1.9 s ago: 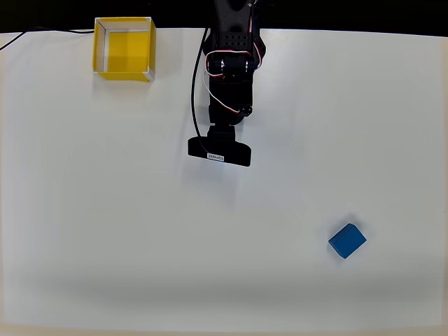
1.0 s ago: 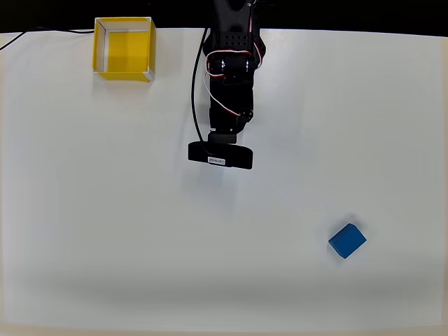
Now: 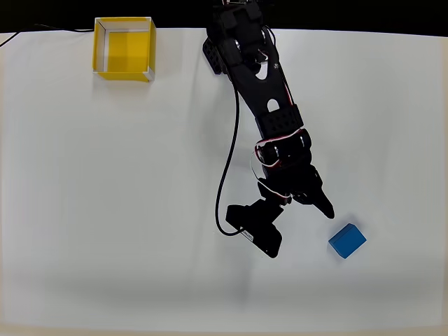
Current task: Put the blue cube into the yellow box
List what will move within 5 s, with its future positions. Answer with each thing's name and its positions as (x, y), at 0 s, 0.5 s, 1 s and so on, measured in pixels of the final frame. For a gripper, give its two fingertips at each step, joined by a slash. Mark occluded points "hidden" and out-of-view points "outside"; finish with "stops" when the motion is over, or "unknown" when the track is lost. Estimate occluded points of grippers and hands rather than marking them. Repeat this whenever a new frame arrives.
gripper: (291, 204)/(328, 219) (320, 226)/(369, 250) (330, 234)/(373, 266) (327, 236)/(364, 266) (330, 240)/(358, 261) (331, 242)/(353, 258) (334, 248)/(349, 257) (341, 248)/(354, 253) (348, 258)/(362, 261) (348, 257)/(387, 266) (339, 252)/(388, 266)

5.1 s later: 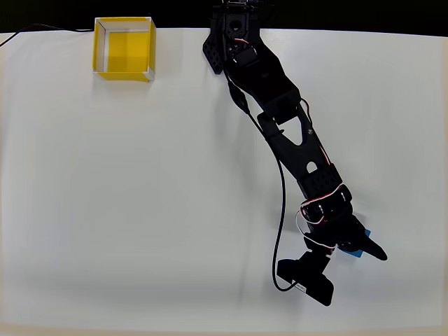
blue cube: (354, 240) (354, 240) (354, 240) (354, 240) (352, 242) (353, 240) (336, 248) (237, 256) (96, 153) (86, 61) (113, 44)
gripper: (336, 250)/(384, 264) (327, 240)/(372, 253) (328, 245)/(372, 255) (339, 246)/(380, 249) (341, 248)/(364, 247) (343, 247)/(362, 243) (327, 256)/(345, 251) (228, 266)/(250, 265) (82, 155)/(99, 171) (80, 46)/(84, 67) (109, 36)/(109, 55)

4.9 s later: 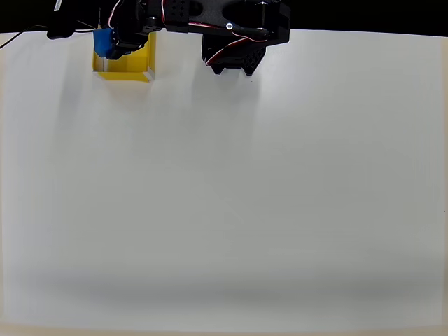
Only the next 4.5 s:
blue cube: (112, 43) (118, 49) (125, 53) (132, 58) stops
gripper: (107, 35)/(107, 54) (116, 41)/(116, 59) (129, 47)/(129, 65) (130, 42)/(129, 71) (118, 25)/(118, 58) (96, 49)/(108, 91) (142, 142)/(167, 159) (212, 145)/(214, 145) (225, 125)/(225, 125) (226, 125)/(226, 125)

